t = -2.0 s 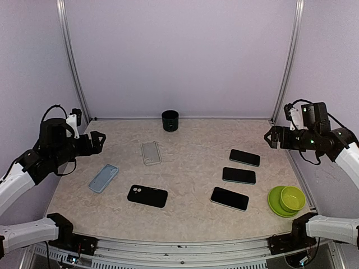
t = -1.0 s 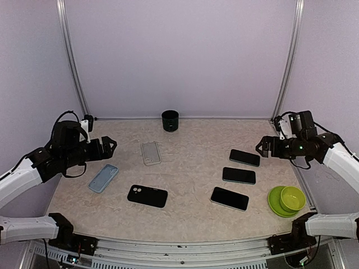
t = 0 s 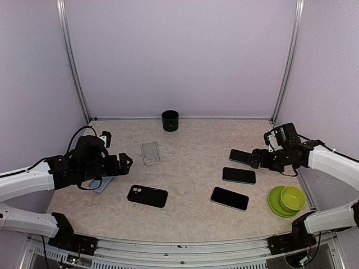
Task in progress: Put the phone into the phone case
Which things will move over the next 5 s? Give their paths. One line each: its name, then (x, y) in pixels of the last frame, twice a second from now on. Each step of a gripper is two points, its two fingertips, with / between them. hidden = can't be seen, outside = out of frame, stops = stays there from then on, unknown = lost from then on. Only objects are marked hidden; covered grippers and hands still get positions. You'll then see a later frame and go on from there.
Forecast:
black smartphone: (229, 198) (229, 198) (229, 198) (229, 198) (229, 198) (229, 198) (229, 199) (227, 201) (221, 200) (212, 196) (201, 196)
robot's left gripper: (111, 164)/(132, 161) (116, 173)/(137, 172) (122, 177)/(143, 177) (128, 177)/(150, 178) (128, 175)/(149, 176) (126, 173)/(148, 173) (125, 174)/(147, 174) (125, 175)/(147, 175) (127, 176)/(148, 175) (131, 175)/(151, 174) (146, 178)/(164, 179)
robot's right gripper: (248, 162)/(267, 165) (247, 167)/(266, 170) (245, 169)/(264, 172) (229, 180)/(248, 177) (218, 193)/(236, 181) (218, 200)/(233, 186) (218, 205)/(232, 189) (215, 205)/(226, 192) (211, 206)/(220, 192) (202, 199)/(211, 182) (192, 196)/(203, 179)

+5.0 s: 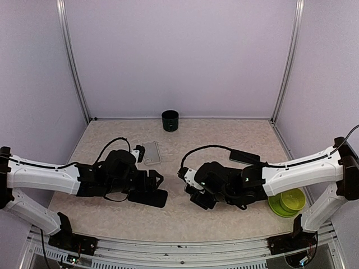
black smartphone: (201, 196) (199, 196) (198, 196) (196, 196) (196, 196) (192, 192) (189, 187) (185, 181) (180, 174) (177, 171) (179, 170)
robot's left gripper: (144, 178)/(163, 179) (164, 181)/(181, 185) (170, 184)/(185, 188) (178, 186)/(187, 189) (183, 187)/(187, 188) (186, 187)/(187, 188) (176, 185)/(178, 186) (164, 174)/(165, 174) (164, 172)/(165, 173) stops
robot's right gripper: (192, 196)/(203, 179) (190, 197)/(201, 179) (189, 196)/(200, 179) (187, 199)/(197, 180) (186, 199)/(197, 180) (187, 199)/(197, 180) (186, 197)/(203, 172) (199, 180)/(218, 161) (197, 177)/(214, 166) (194, 169)/(211, 165) (190, 170)/(204, 169)

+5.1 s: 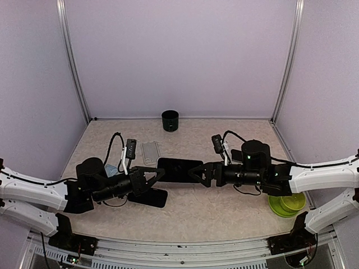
black smartphone: (179, 170) (181, 171) (182, 173) (183, 171) (184, 172) (186, 174) (189, 176) (192, 178) (194, 179) stops
black phone case: (148, 196) (148, 196) (148, 196) (148, 196) (148, 196) (148, 196) (148, 196) (148, 196) (148, 196) (150, 196) (155, 194)
robot's left gripper: (163, 171)/(164, 171) (164, 172)/(164, 172) (165, 173)/(166, 173) (165, 171)/(166, 171) (162, 169)/(164, 169) (144, 163)/(150, 162) (127, 175)/(138, 171) (124, 185)/(135, 180) (125, 192)/(137, 187) (130, 192)/(141, 188) (138, 194)/(149, 190)
robot's right gripper: (189, 172)/(202, 170) (183, 178)/(191, 176) (181, 179)/(186, 177) (183, 177)/(185, 176) (185, 175)/(185, 175) (189, 176)/(190, 175) (190, 179)/(190, 179) (190, 181)/(191, 181) (191, 182)/(192, 182) stops

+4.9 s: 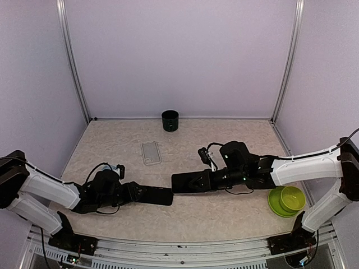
black smartphone: (194, 182) (195, 182) (196, 183) (201, 180) (206, 179) (202, 183) (196, 186) (191, 186) (189, 187) stops
black phone case: (153, 195) (159, 193) (163, 192) (176, 193) (184, 194) stops
robot's left gripper: (134, 194)/(145, 190) (144, 192)/(155, 189) (143, 188)/(155, 184) (156, 189)/(167, 187) (166, 188)/(177, 186) (163, 188)/(174, 185) (160, 191)/(170, 188) (161, 191)/(171, 188) (163, 193)/(175, 189) (165, 193)/(178, 189) (166, 192)/(180, 188)
robot's right gripper: (190, 184)/(191, 184) (193, 182)/(194, 182) (193, 184)/(194, 185) (198, 182)/(199, 182) (204, 180)/(205, 180) (201, 183)/(201, 184) (195, 187)/(196, 187) (191, 187)/(192, 188) (189, 188)/(190, 189) (187, 189)/(188, 190) (186, 189)/(186, 190)

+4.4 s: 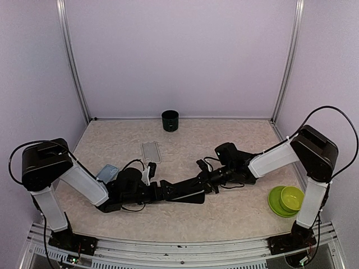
black smartphone: (188, 188) (187, 189) (187, 189) (187, 189) (187, 190) (186, 190) (185, 190) (183, 191) stops
robot's left gripper: (165, 193)/(178, 189) (166, 192)/(180, 188) (166, 192)/(180, 187) (166, 192)/(179, 187) (166, 192)/(179, 187) (168, 194)/(181, 190) (171, 196)/(182, 192) (174, 196)/(182, 192) stops
robot's right gripper: (188, 189)/(188, 190) (186, 189)/(186, 190) (185, 190)/(185, 191) (185, 191)/(186, 192) (185, 191)/(186, 192) (186, 193)/(187, 193) (186, 191)/(187, 191) (184, 194)/(184, 194) stops

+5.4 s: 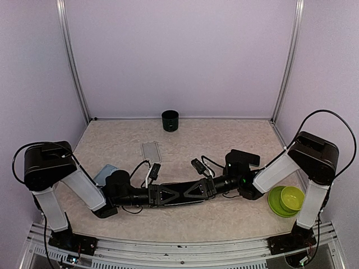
black smartphone: (181, 193) (182, 193) (181, 192) (180, 192) (178, 193) (174, 194) (173, 195) stops
black phone case: (181, 194) (181, 194) (181, 193) (180, 193) (178, 194) (174, 194) (173, 195) stops
robot's left gripper: (178, 196)/(179, 195) (178, 196)/(179, 195) (178, 194)/(179, 194) (176, 194)/(177, 194) (173, 195)/(174, 196) (170, 194)/(170, 195) (168, 198)/(169, 199) stops
robot's right gripper: (184, 195)/(184, 196) (184, 195)/(185, 196) (185, 193)/(186, 194) (187, 193)/(188, 194) (190, 193)/(192, 193) (197, 189)/(199, 188) (200, 189)/(202, 187) (197, 192)/(198, 190) stops

